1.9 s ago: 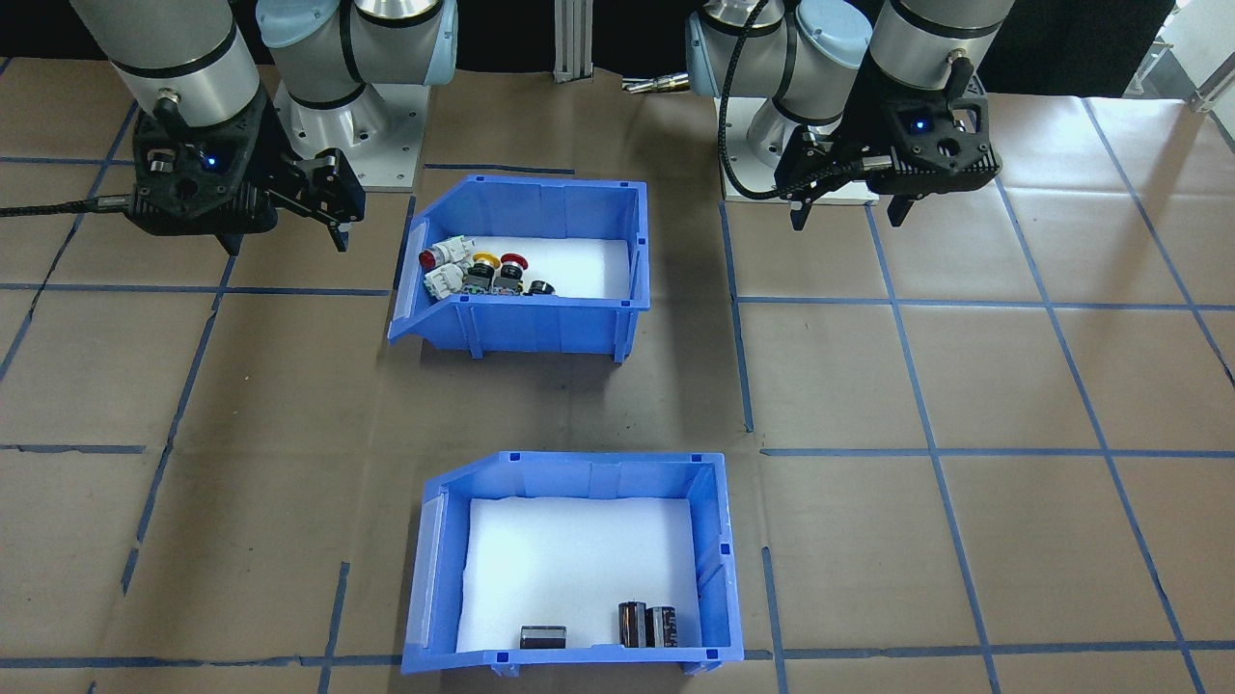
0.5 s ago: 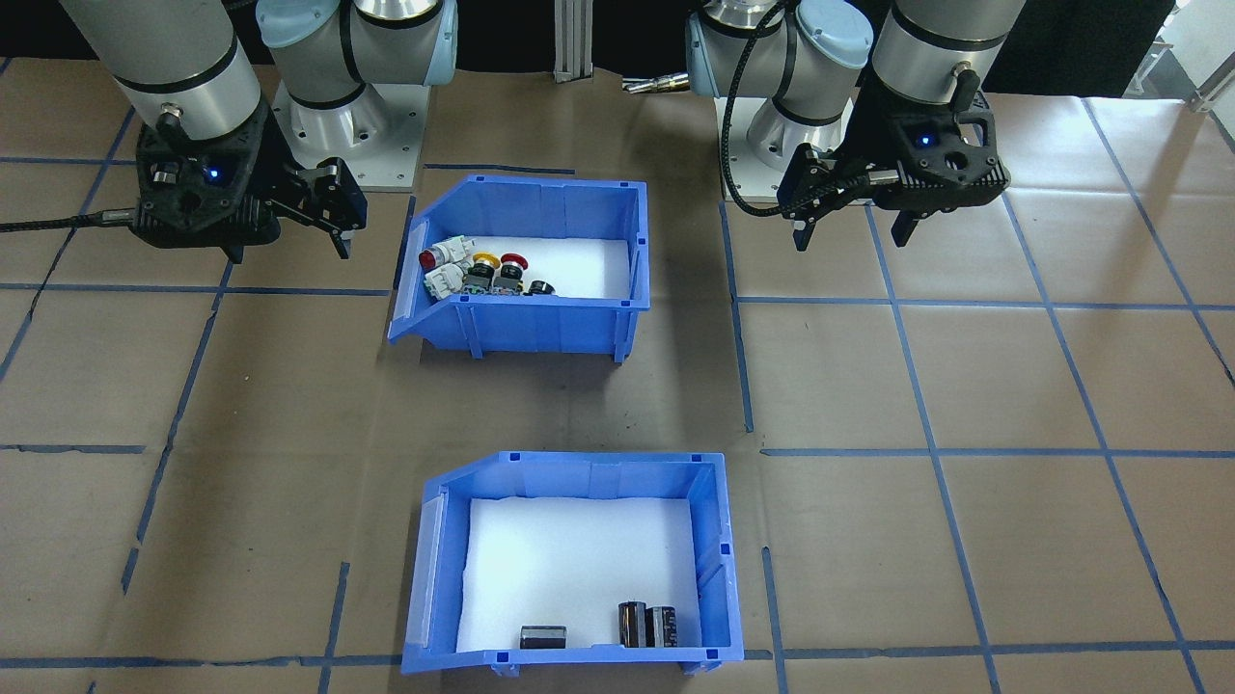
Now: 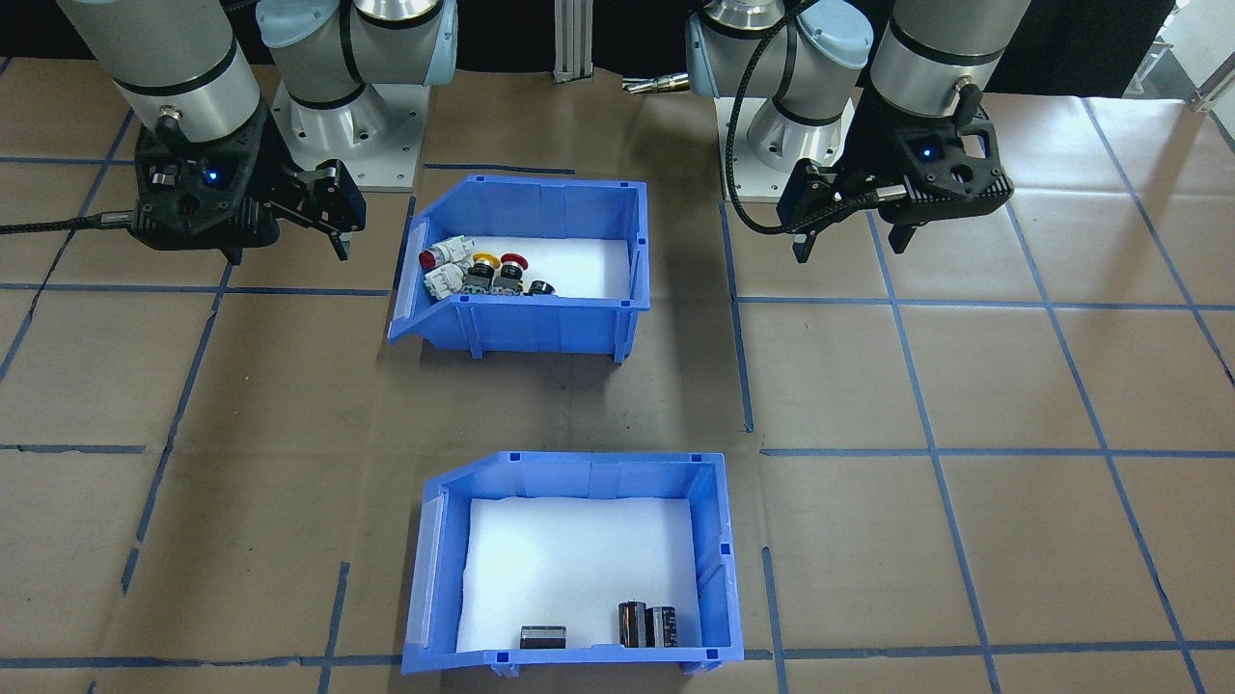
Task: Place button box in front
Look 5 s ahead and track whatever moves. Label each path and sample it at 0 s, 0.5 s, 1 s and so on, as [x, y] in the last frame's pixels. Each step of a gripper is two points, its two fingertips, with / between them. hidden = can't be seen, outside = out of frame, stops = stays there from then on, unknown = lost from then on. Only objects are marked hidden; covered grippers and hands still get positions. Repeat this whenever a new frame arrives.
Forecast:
blue bin with black capacitors: [573, 561] [573, 561] [573, 561] [573, 561] [573, 561] [573, 561] [573, 561] [573, 561] [573, 561] [572, 563] [547, 567]
robot's left gripper: [888, 248]/[799, 257] [861, 219]/[787, 247] [790, 172]/[745, 219] [698, 142]/[679, 196] [642, 137]/[630, 190] [609, 159]/[596, 206] [586, 155]/[577, 203] [576, 163]/[569, 212] [557, 191]/[553, 227] [542, 217]/[542, 217] [537, 213]/[537, 213]
robot's right gripper: [343, 253]/[244, 258] [343, 285]/[242, 293] [358, 344]/[259, 393] [459, 349]/[390, 425] [559, 345]/[536, 428] [581, 387]/[574, 469] [621, 401]/[623, 477] [617, 424]/[619, 498] [604, 451]/[604, 495] [599, 472]/[598, 479] [589, 479]/[589, 482]

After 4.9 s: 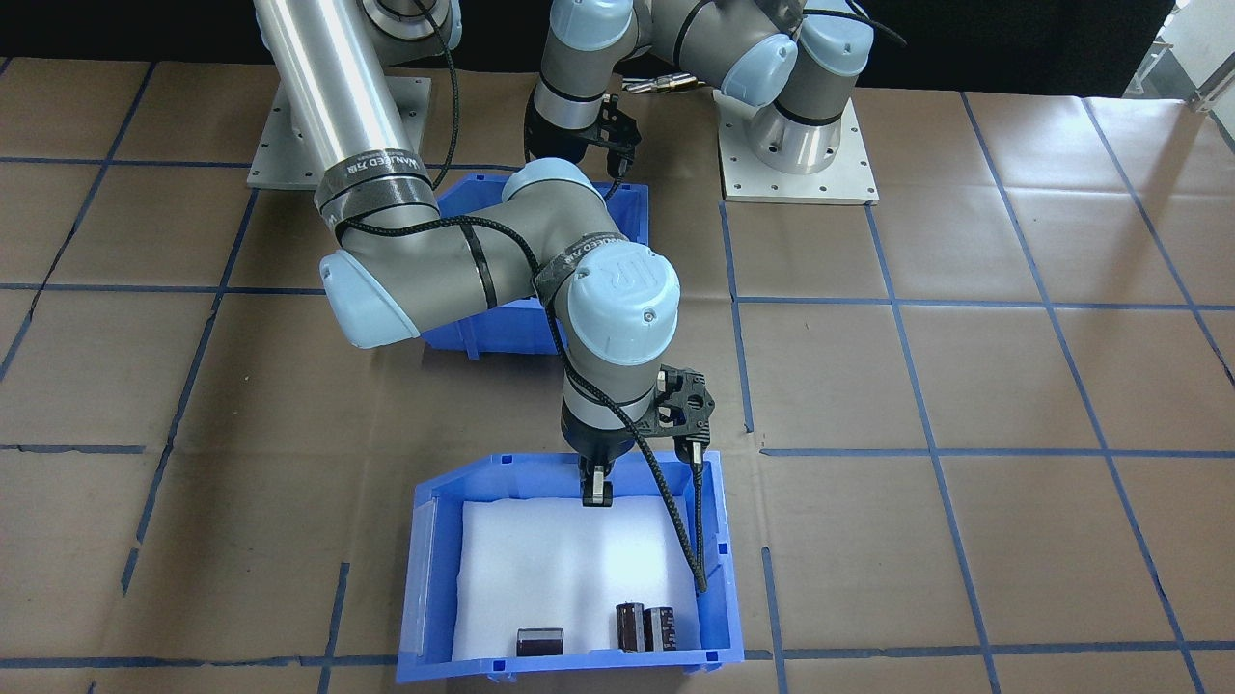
blue bin with push buttons: [525, 268] [588, 257] [642, 272] [653, 341] [592, 435] [531, 530] [525, 547] stops
blue bin with black capacitors: [571, 565] [453, 575] [318, 557] [195, 491] [172, 427] [150, 363] [150, 349] [153, 344] [163, 335] [223, 297] [286, 287]
robot's left gripper: [537, 216]/[537, 216] [581, 191]/[581, 191] [659, 210]/[659, 210] [664, 272]/[664, 272] [603, 381]/[603, 381] [540, 451]/[540, 454] [533, 431]/[527, 495] [533, 414]/[524, 489] [584, 371]/[563, 447] [742, 296]/[677, 348] [864, 242]/[773, 258]
robot's right gripper: [593, 478]/[593, 480] [532, 487]/[532, 489] [360, 468]/[359, 471] [222, 400]/[221, 403] [195, 316]/[194, 318] [175, 279]/[175, 281] [167, 274]/[167, 276] [177, 271]/[176, 273] [197, 256]/[196, 258] [250, 227]/[249, 229] [319, 219]/[318, 221]

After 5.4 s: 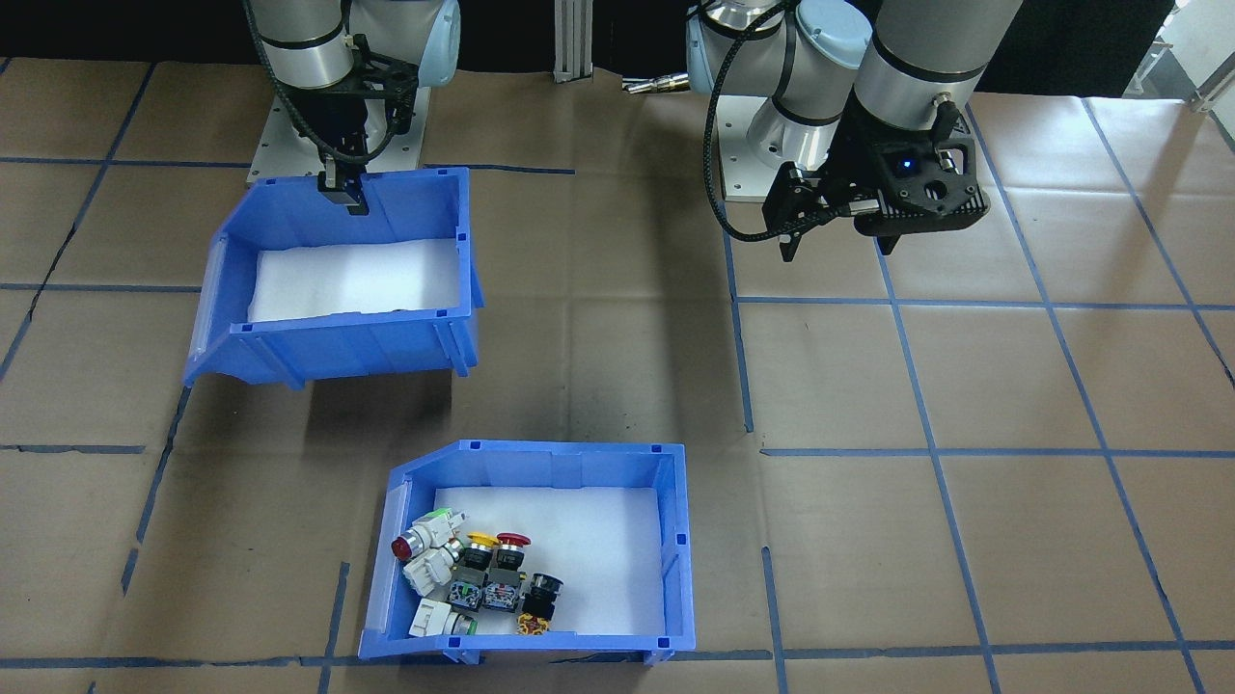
blue bin with black capacitors: [342, 278] [399, 283] [456, 287] [500, 291] [509, 292] [517, 293] stops
robot's left gripper: [877, 249]/[786, 255] [879, 267]/[786, 264] [881, 242]/[787, 239] [878, 216]/[786, 211] [875, 215]/[783, 209] [873, 216]/[782, 211] [886, 218]/[795, 214] stops
robot's right gripper: [361, 211]/[361, 212] [413, 200]/[412, 202] [474, 214]/[474, 216] [522, 231]/[522, 233] [531, 228]/[530, 231] [541, 200]/[536, 246] [533, 187]/[525, 233] [476, 164]/[451, 214] [397, 178]/[334, 226] [341, 237]/[239, 267] [340, 279]/[239, 283]

